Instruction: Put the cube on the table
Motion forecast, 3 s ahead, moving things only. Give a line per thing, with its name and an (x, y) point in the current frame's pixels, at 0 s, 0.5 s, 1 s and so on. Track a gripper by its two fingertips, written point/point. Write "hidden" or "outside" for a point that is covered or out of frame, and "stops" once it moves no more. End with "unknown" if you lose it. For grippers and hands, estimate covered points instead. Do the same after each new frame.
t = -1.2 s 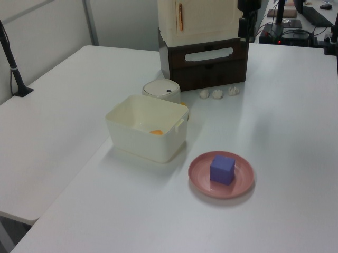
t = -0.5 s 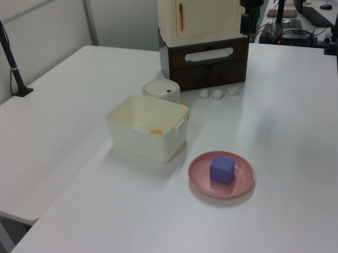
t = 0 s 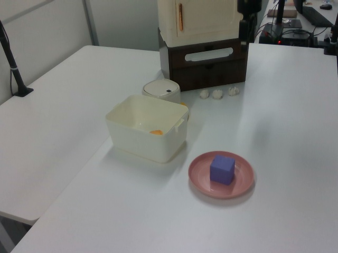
purple cube: (222, 170) (222, 170) (222, 170) (222, 170) (222, 172) (223, 162) (224, 117)
gripper: (250, 42)/(244, 52) (235, 75)/(229, 88) (222, 130)/(217, 146) (220, 152)/(215, 170) (221, 160)/(217, 173) (222, 153)/(220, 161) (222, 100)/(219, 106)

